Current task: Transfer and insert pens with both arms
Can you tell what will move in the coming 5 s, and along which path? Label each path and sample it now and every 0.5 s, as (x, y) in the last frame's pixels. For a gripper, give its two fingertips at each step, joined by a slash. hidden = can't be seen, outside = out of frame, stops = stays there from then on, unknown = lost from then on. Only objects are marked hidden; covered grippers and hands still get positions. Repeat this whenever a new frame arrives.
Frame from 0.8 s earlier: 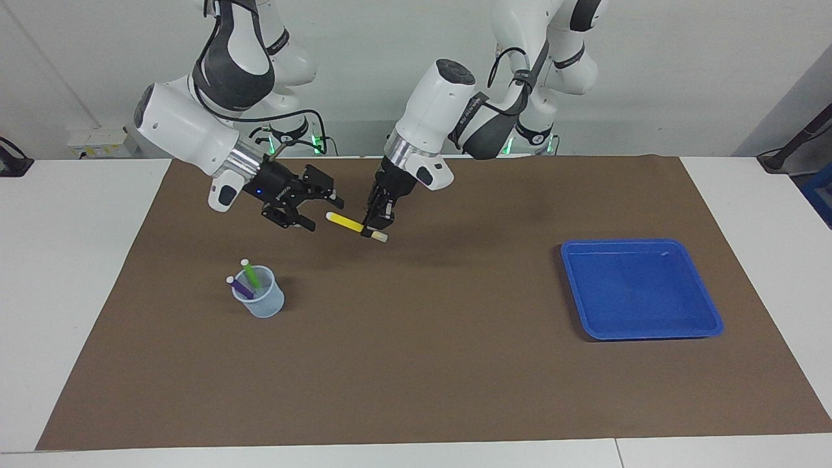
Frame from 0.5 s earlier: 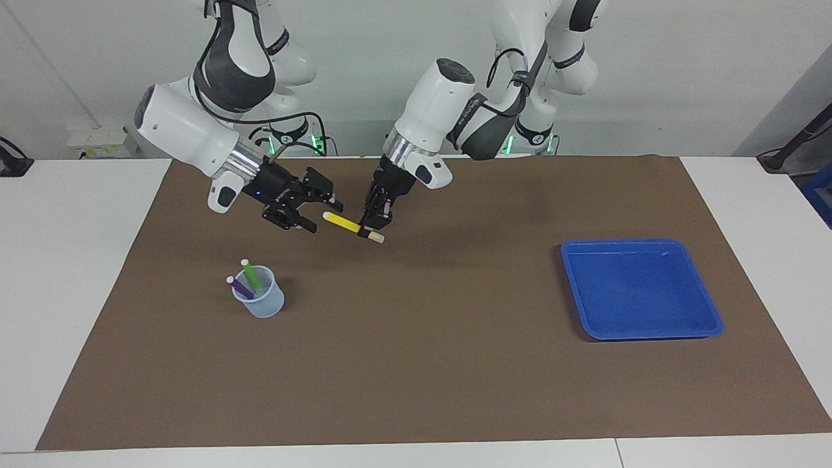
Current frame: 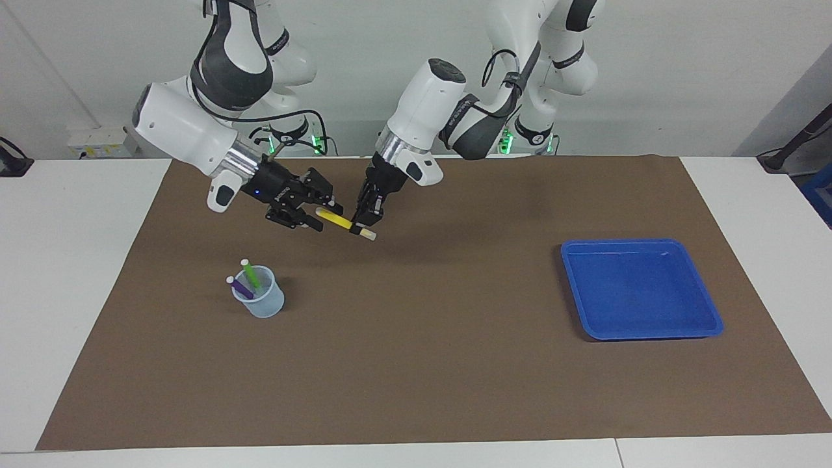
yellow pen: (346, 224) (346, 224) (346, 225) (346, 225) (343, 225) (329, 230) (292, 248) (248, 270) (253, 285) stops
robot's left gripper: (352, 233)/(352, 228) (351, 233)/(351, 229) (352, 234)/(351, 229) (351, 234)/(351, 230) (354, 239)/(353, 227) (398, 244)/(395, 229) (464, 259)/(461, 243) (524, 268)/(522, 253) (565, 242)/(569, 228) (586, 220)/(603, 208) (585, 193)/(617, 180)
robot's right gripper: (323, 227)/(341, 212) (329, 225)/(338, 217) (331, 224)/(337, 219) (331, 224)/(337, 219) (328, 224)/(334, 219) (303, 232)/(310, 228) (259, 249)/(267, 246) (236, 265)/(244, 262) (230, 272)/(257, 263) (209, 251)/(252, 239) (186, 209)/(233, 198)

